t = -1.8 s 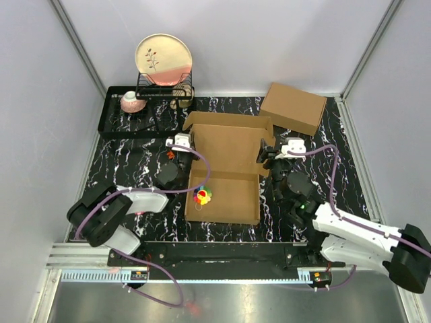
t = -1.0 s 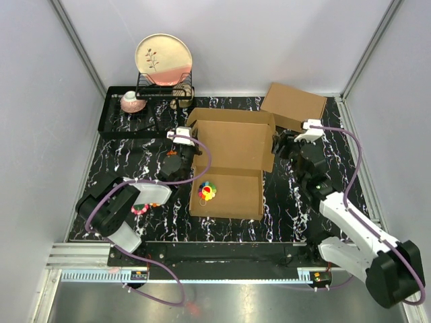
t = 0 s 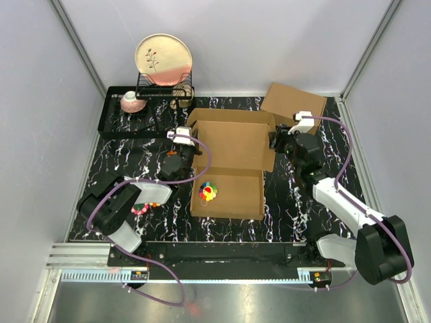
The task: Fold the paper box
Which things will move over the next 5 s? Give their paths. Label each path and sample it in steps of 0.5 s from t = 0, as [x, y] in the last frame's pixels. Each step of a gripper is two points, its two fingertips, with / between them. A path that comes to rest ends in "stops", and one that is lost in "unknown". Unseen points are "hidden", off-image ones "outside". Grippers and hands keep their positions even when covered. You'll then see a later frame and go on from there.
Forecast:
brown cardboard box with hinged lid: [232, 163] [233, 161] [233, 161] [232, 161] [232, 161] [232, 161] [232, 161] [232, 168] [232, 174] stops
rainbow flower keychain toy: [208, 192] [210, 190] [211, 190] [211, 190] [211, 190] [211, 190] [211, 190] [210, 192] [208, 189] [210, 182] [212, 180]
left gripper: [195, 122]/[199, 131] [195, 128]/[201, 130] [183, 124]/[191, 123] [177, 119]/[189, 121] [184, 122]/[194, 125] [191, 127]/[196, 129] [192, 128]/[195, 130] [194, 137]/[197, 140] [196, 150]/[199, 153] [196, 159]/[199, 161] [196, 161]/[199, 163]
right gripper: [270, 133]/[270, 147] [272, 134]/[273, 148] [273, 134]/[275, 148] [273, 134]/[275, 149] [273, 134]/[275, 149] [273, 134]/[275, 149] [273, 136]/[274, 152] [272, 146]/[272, 167] [273, 155]/[272, 178] stops

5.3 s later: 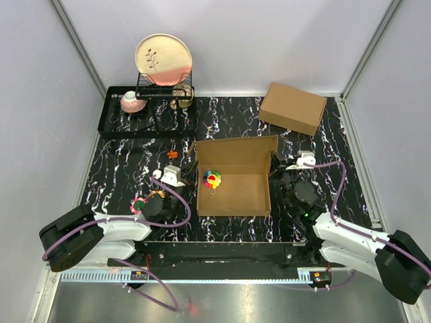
brown cardboard box with hinged lid: [235, 177] [234, 178] [235, 182] [237, 182] [237, 185] [236, 186] stops
left gripper: [196, 161]/[199, 163] [195, 163]/[197, 166] [195, 171]/[198, 173] [196, 175]/[199, 177] [196, 179]/[199, 181] [196, 180]/[199, 182] [197, 184]/[206, 188] [199, 183]/[206, 192] [202, 181]/[205, 196] [201, 172]/[207, 187] [199, 165]/[212, 176]
right gripper: [272, 153]/[269, 176] [270, 158]/[267, 181] [273, 169]/[271, 191] [272, 174]/[272, 197] [271, 177]/[271, 197] [292, 167]/[291, 192] [247, 157]/[248, 175] [241, 167]/[242, 183] [244, 176]/[242, 193] [249, 180]/[248, 197] [255, 183]/[256, 199]

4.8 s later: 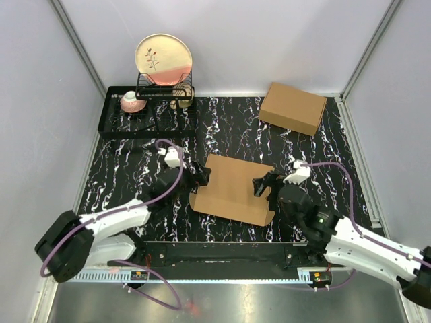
brown cardboard box with hinged lid: [234, 189] [235, 189] [235, 189] [234, 189] [234, 189] [236, 188] [237, 177] [238, 168] [238, 167] [236, 165] [236, 163]
left gripper: [198, 163]/[211, 174] [201, 168]/[215, 180] [200, 167]/[206, 181] [197, 163]/[194, 181] [201, 202]/[210, 209] [214, 220]/[199, 235] [222, 235]/[204, 247] [221, 219]/[213, 228] [216, 176]/[225, 180] [218, 168]/[226, 172] [219, 168]/[227, 173]
right gripper: [255, 180]/[256, 196] [255, 191]/[255, 205] [256, 179]/[255, 192] [258, 160]/[255, 173] [248, 163]/[253, 169] [244, 164]/[251, 168] [244, 160]/[251, 164] [244, 156]/[253, 160] [246, 156]/[254, 159] [248, 156]/[254, 162] [251, 154]/[253, 166]

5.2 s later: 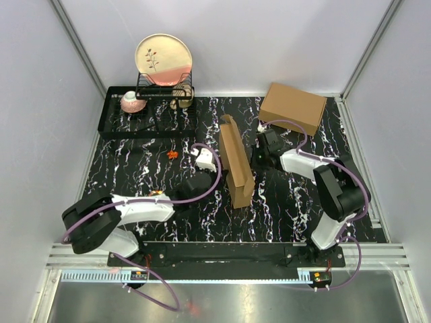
brown cardboard box with hinged lid: [236, 162] [234, 162] [234, 162] [234, 164] [233, 172] [230, 180] stops
left gripper: [220, 168]/[227, 174] [208, 170]/[212, 184] [196, 169]/[200, 183] [187, 168]/[191, 181] [189, 168]/[192, 180] [187, 166]/[192, 179] [181, 155]/[186, 166] [190, 141]/[197, 153] [199, 136]/[205, 146] [203, 137]/[209, 144] [204, 136]/[211, 143]
right gripper: [253, 153]/[253, 168] [265, 137]/[269, 147] [248, 126]/[251, 137] [234, 121]/[237, 132] [234, 137]/[238, 149] [237, 146]/[244, 156] [275, 137]/[285, 150] [270, 178]/[282, 189] [262, 203]/[274, 211] [256, 210]/[267, 216] [254, 215]/[265, 219]

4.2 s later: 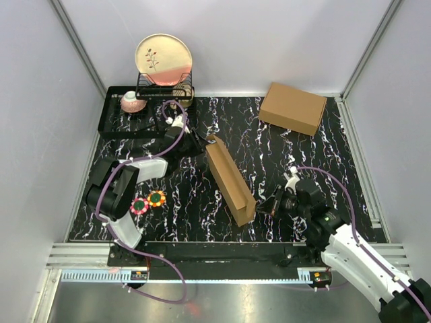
brown cardboard box with hinged lid: [230, 180] [230, 180] [230, 180] [230, 179] [233, 179] [236, 181] [235, 184] [235, 186] [234, 189] [232, 191] [231, 193]
left gripper: [203, 138]/[207, 145] [203, 136]/[210, 143] [204, 135]/[212, 142] [202, 137]/[210, 143] [203, 143]/[204, 152] [202, 151]/[198, 162] [197, 158]/[194, 170] [194, 163]/[191, 176] [191, 165]/[187, 177] [187, 167]/[183, 178] [186, 168]/[181, 178]
right gripper: [257, 207]/[268, 214] [255, 212]/[266, 217] [253, 217]/[264, 221] [254, 214]/[262, 218] [265, 201]/[266, 214] [275, 192]/[271, 213] [276, 193]/[273, 213] [272, 203]/[276, 214] [280, 197]/[283, 207] [289, 189]/[290, 201] [293, 185]/[295, 197]

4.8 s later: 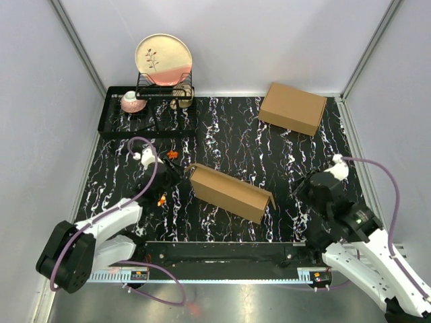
brown cardboard box with hinged lid: [231, 193] [231, 193] [231, 193] [231, 192] [231, 192] [229, 192] [227, 192] [226, 192] [229, 189] [234, 186] [236, 184]
left gripper: [185, 168]/[181, 178] [188, 167]/[181, 178] [191, 166]/[181, 178] [193, 166]/[182, 178] [194, 166]/[182, 179] [193, 166]/[183, 177] [192, 166]/[184, 175] [192, 166]/[185, 174] [194, 166]/[187, 172] [196, 166]/[191, 171] [198, 168]/[192, 174]
right gripper: [295, 184]/[295, 196] [290, 187]/[295, 199] [285, 190]/[294, 203] [280, 193]/[294, 206] [278, 194]/[293, 207] [274, 197]/[290, 209] [269, 200]/[286, 210] [262, 202]/[276, 211] [269, 191]/[275, 203] [276, 181]/[275, 196] [278, 176]/[277, 190]

